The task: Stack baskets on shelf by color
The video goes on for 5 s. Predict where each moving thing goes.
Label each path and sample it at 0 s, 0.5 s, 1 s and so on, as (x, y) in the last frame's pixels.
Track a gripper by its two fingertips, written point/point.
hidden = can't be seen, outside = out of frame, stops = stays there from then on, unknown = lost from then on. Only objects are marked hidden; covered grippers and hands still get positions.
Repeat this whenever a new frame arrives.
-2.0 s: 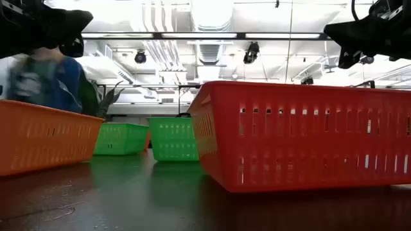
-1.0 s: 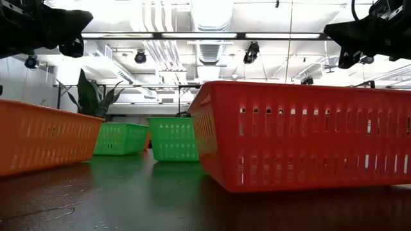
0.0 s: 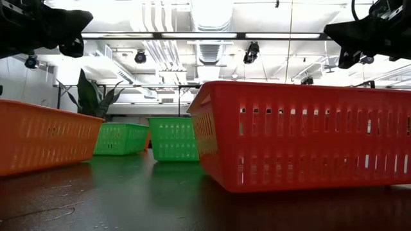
left gripper: (92, 16)/(90, 13) (87, 10)/(84, 8) (81, 4)/(78, 3) (78, 0)/(74, 0) outside outside outside outside outside outside outside
right gripper: (324, 31)/(326, 27) (324, 31)/(326, 27) (324, 31)/(326, 26) (329, 23)/(332, 20) (343, 4)/(346, 3) (348, 0)/(351, 0) stops

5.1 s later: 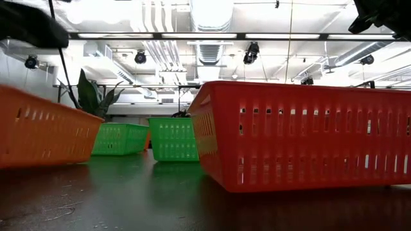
orange plastic basket: (39, 128) hidden hidden hidden hidden (245, 83) stops
left gripper: outside outside outside outside outside (252, 66)/(255, 64) (252, 55)/(256, 53) outside outside outside outside
right gripper: (348, 0)/(351, 0) (348, 0)/(351, 0) (347, 0)/(351, 0) (347, 0)/(350, 0) (346, 0)/(350, 0) (346, 0)/(349, 0) (341, 3)/(344, 3) (313, 17)/(315, 16) (285, 32)/(287, 29) (277, 44)/(276, 41) (277, 78)/(275, 76)

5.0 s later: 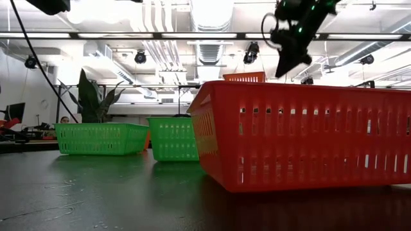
right gripper: (277, 78)/(275, 76) (266, 89)/(265, 87) (263, 83)/(261, 81) (270, 46)/(268, 44) (283, 37)/(280, 34) (313, 57)/(295, 53) (322, 84)/(302, 81) (330, 111)/(309, 108) (336, 132)/(316, 130) (328, 128)/(324, 126) (320, 77)/(317, 75)

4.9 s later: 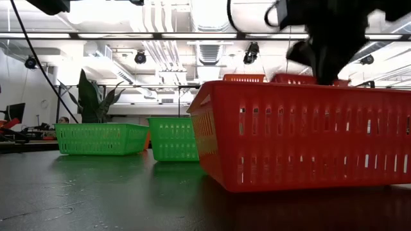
red plastic basket: (295, 104) (279, 44) (279, 15) (287, 24) (285, 46) (286, 71) (286, 83) (286, 83) (286, 86) stops
right gripper: (324, 90)/(321, 88) (303, 24)/(301, 21) (296, 3)/(295, 0) (300, 14)/(299, 12) (296, 36)/(294, 33) (295, 63)/(293, 60) (295, 78)/(293, 75) (293, 78)/(292, 75) (295, 81)/(292, 79) (294, 75)/(291, 70) (293, 50)/(293, 31)

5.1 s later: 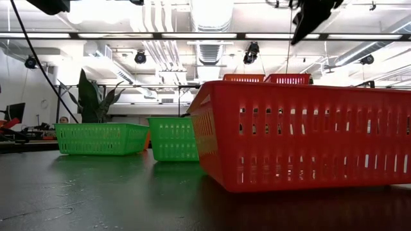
green plastic basket: (180, 139) (180, 139) (180, 139) (180, 139) (180, 139) (180, 139) (180, 139) (180, 138) (195, 108) (222, 57) (261, 22)
right gripper: (292, 45)/(293, 23) (304, 24)/(285, 19) (286, 46)/(263, 43) (246, 58)/(241, 55) (213, 75)/(210, 72) (186, 95)/(183, 92) (177, 128)/(174, 123) (173, 141)/(170, 136) (191, 105)/(188, 101) (222, 45)/(218, 42) (264, 12)/(261, 8)

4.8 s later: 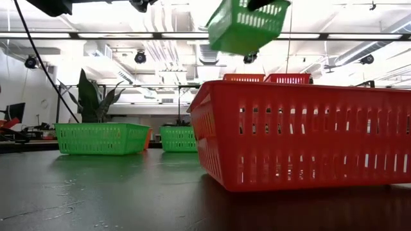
green plastic basket: (246, 24) (283, 19) (304, 27) (315, 43) (327, 57) (336, 67) (337, 72) (338, 76) (337, 80) (336, 83) (336, 84)
right gripper: (250, 10)/(248, 7) (283, 13)/(281, 10) (305, 21)/(303, 18) (317, 39)/(315, 36) (329, 55)/(327, 52) (337, 64)/(335, 62) (338, 70)/(336, 68) (338, 76)/(336, 73) (334, 61)/(332, 58) (340, 60)/(338, 58) (353, 75)/(351, 74)

